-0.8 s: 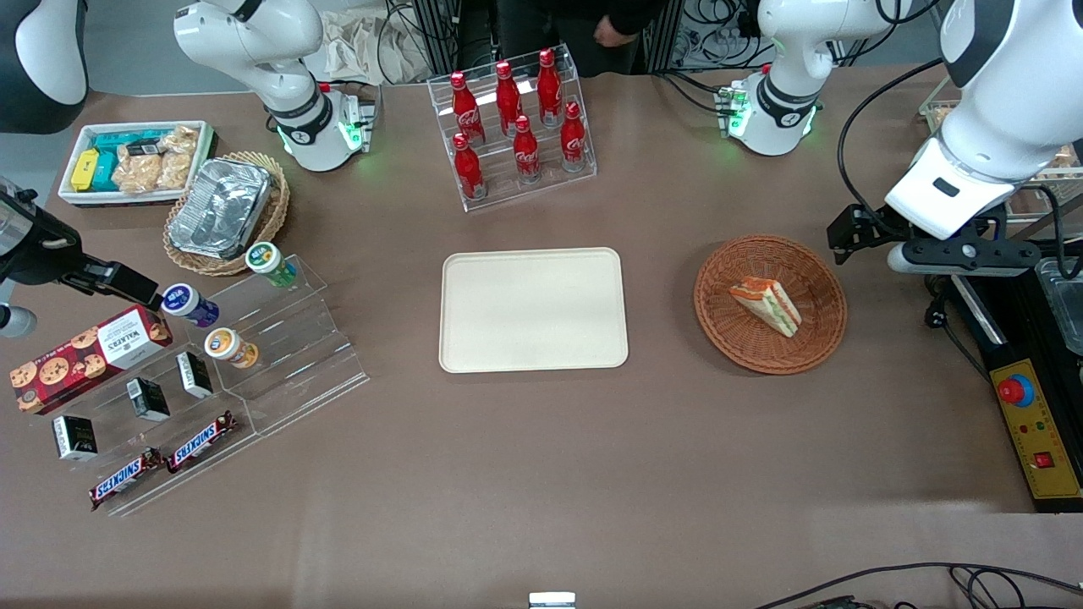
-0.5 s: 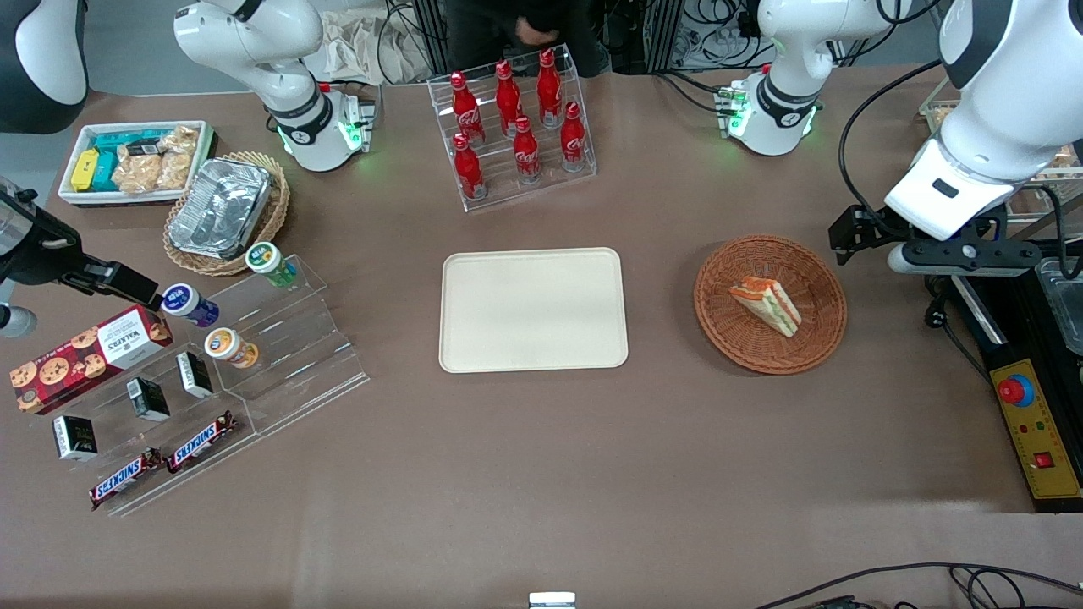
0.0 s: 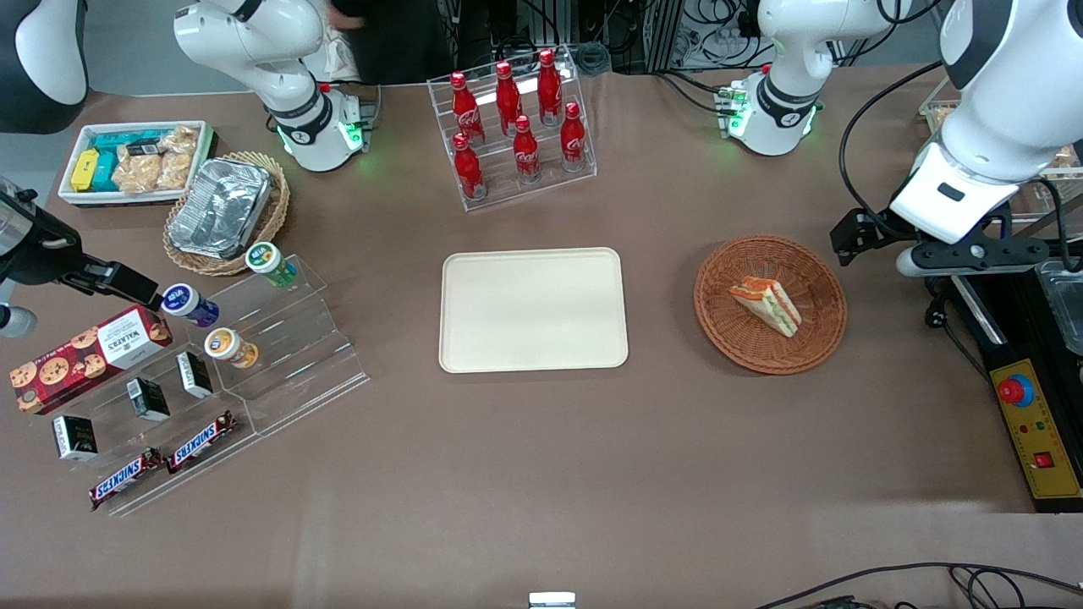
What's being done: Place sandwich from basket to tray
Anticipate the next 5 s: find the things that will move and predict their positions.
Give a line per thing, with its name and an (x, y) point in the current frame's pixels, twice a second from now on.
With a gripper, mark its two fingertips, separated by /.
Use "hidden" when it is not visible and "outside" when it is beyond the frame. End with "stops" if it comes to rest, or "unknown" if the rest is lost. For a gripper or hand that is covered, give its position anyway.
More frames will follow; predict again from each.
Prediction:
wrapped triangular sandwich: (768, 304) (768, 304) (768, 304) (768, 304) (768, 304) (768, 304) (768, 304) (768, 304) (769, 306) (781, 299) (794, 268)
gripper: (844, 260)/(913, 256) (859, 263)/(924, 248) (850, 265)/(902, 232) (822, 259)/(864, 220) (801, 270)/(834, 232) (781, 290)/(806, 254) (767, 303)/(791, 268) (763, 308)/(787, 274) (764, 312)/(782, 286) (781, 306)/(790, 294) (796, 257)/(805, 251)

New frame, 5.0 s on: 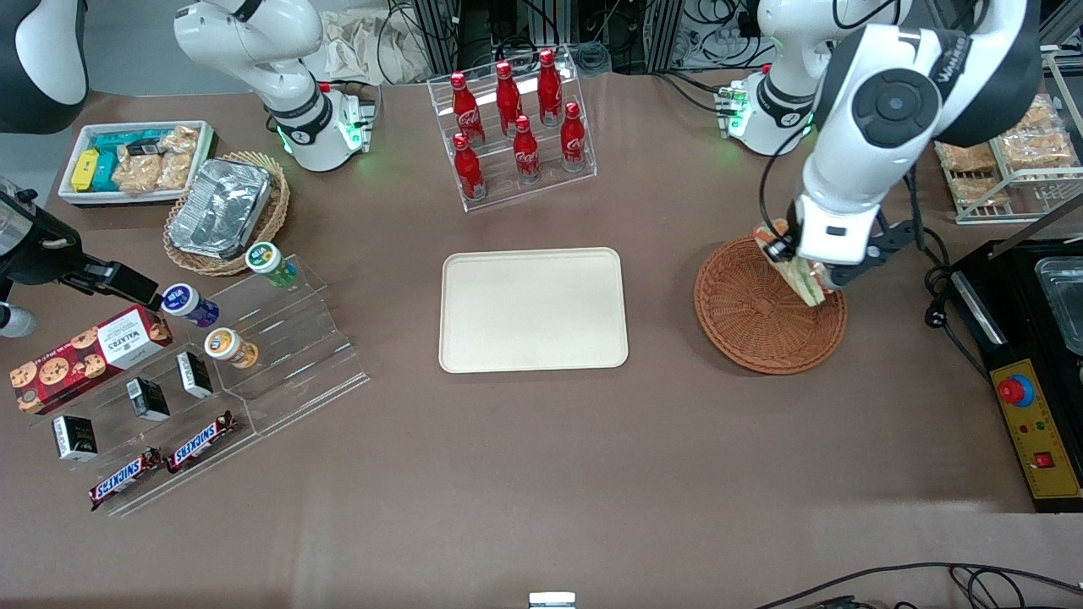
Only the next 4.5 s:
wrapped triangular sandwich: (792, 266) (731, 265) (652, 251) (624, 276) (612, 286) (605, 293) (599, 299) stops
gripper: (793, 255)/(802, 249) (716, 236)/(728, 233) (642, 224)/(654, 224) (615, 253)/(625, 253) (603, 269)/(612, 271) (597, 282)/(606, 283) (578, 291)/(617, 294) (619, 274)/(676, 270) (714, 255)/(779, 251) (824, 235)/(894, 239)

